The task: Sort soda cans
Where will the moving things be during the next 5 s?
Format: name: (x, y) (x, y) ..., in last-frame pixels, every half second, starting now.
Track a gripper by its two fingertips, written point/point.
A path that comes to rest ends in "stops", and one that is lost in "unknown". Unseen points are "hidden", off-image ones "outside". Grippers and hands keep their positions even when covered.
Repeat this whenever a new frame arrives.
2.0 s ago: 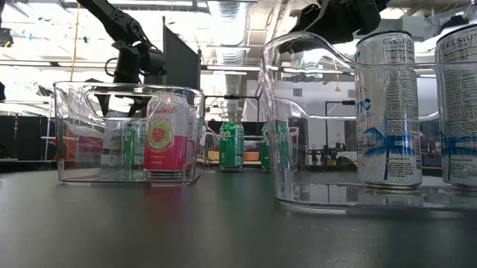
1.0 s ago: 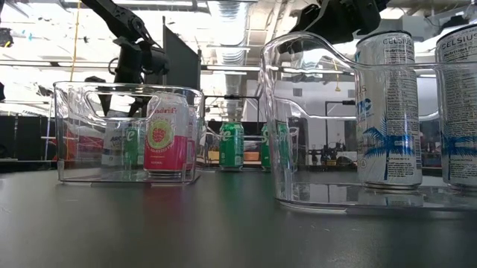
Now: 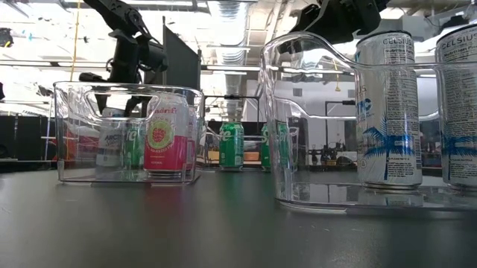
silver Celsius can: (110, 138) (109, 138) (114, 136) (125, 134) (139, 132) (150, 125) (168, 100) (186, 75) (209, 54) (235, 34) (261, 15)
left gripper: (101, 115)/(125, 117) (100, 114)/(124, 117) (104, 112)/(130, 116) (116, 109)/(141, 115) (129, 106)/(153, 111) (137, 99)/(162, 103) (154, 75)/(177, 77) (171, 50)/(193, 51) (191, 31)/(213, 31) (213, 15)/(237, 15) (236, 0)/(261, 0)
right gripper: (279, 51)/(291, 52) (279, 51)/(291, 52) (279, 51)/(291, 52) (279, 51)/(291, 52) (279, 51)/(291, 52) (282, 50)/(293, 51) (292, 43)/(302, 45) (302, 37)/(312, 40) (314, 31)/(323, 34) (327, 26)/(336, 28) (340, 22)/(349, 22)

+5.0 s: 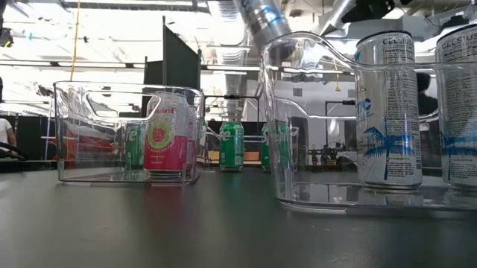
silver Celsius can: (261, 15) (293, 18) (301, 36) (307, 73) (309, 111) (306, 112) (309, 112) stops
left gripper: (236, 0)/(261, 0) (270, 0)/(294, 0) (276, 4)/(300, 2) (281, 25)/(307, 20) (290, 63)/(314, 63) (289, 63)/(312, 64) (282, 60)/(322, 59) (282, 41)/(320, 36) (282, 22)/(318, 14) (255, 26)/(288, 18) (186, 66)/(215, 63)

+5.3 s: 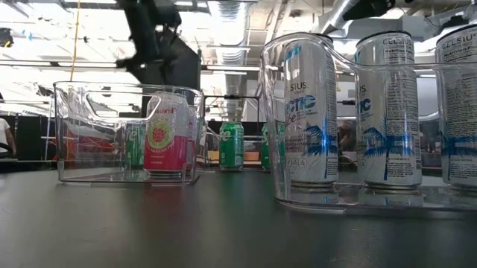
green Sprite can: (136, 146) (136, 146) (136, 146) (137, 145) (141, 141) (169, 101) (214, 70) (248, 92) (255, 110) (257, 124) (262, 134)
left gripper: (145, 90)/(171, 90) (132, 114)/(162, 115) (124, 125)/(160, 125) (131, 132)/(156, 132) (137, 131)/(155, 131) (161, 96)/(181, 96) (205, 70)/(224, 70) (241, 92)/(258, 94) (249, 110)/(263, 113) (250, 125)/(262, 129) (252, 131)/(265, 134)
right gripper: (342, 18)/(351, 19) (330, 22)/(338, 24) (320, 33)/(327, 36) (319, 33)/(326, 36) (318, 32)/(325, 35) (318, 31)/(324, 34) (318, 31)/(325, 34) (322, 34)/(328, 37) stops

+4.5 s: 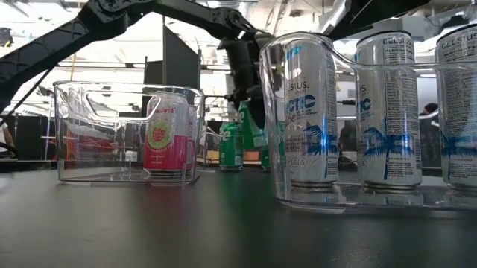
green Sprite can: (257, 124) (262, 134) (267, 144) (269, 149) (267, 154) stops
green Sprite can: (274, 147) (277, 147) (280, 147) (283, 147) (287, 147) stops
left gripper: (250, 125)/(262, 129) (252, 131)/(265, 134) (253, 136)/(267, 139) (253, 138)/(268, 141) (255, 142)/(270, 144) (260, 147)/(265, 149) (257, 150)/(264, 154) (257, 147)/(263, 151) (256, 148)/(262, 152) (254, 151)/(260, 155) (253, 152)/(259, 157)

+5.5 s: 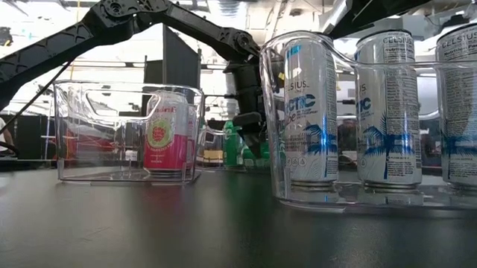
green Sprite can: (265, 156) (265, 156) (265, 156) (265, 156) (264, 155) (260, 151) (259, 150) (259, 148) (259, 146) (254, 146) (251, 156)
left gripper: (253, 153)/(259, 158) (254, 154)/(259, 159) (254, 154)/(260, 160) (255, 155)/(260, 160) (254, 152)/(258, 156) (251, 145)/(255, 149) (250, 144)/(253, 147) (252, 141)/(256, 144) (255, 137)/(261, 140) (255, 131)/(264, 134) (253, 138)/(259, 141)

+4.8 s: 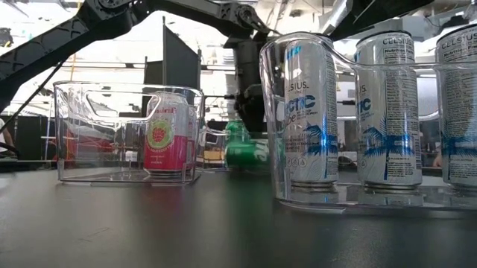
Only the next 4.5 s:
green Sprite can: (250, 155) (252, 157) (252, 157) (250, 157) (248, 158) (248, 157) (246, 155) (260, 144) (259, 129) (262, 111)
left gripper: (250, 137)/(264, 139) (259, 140)/(251, 144) (272, 142)/(263, 147) (264, 148)/(259, 153) (257, 153)/(256, 159) (253, 154)/(256, 159) (251, 151)/(255, 156) (261, 139)/(268, 142) (264, 123)/(272, 126) (265, 105)/(275, 107)

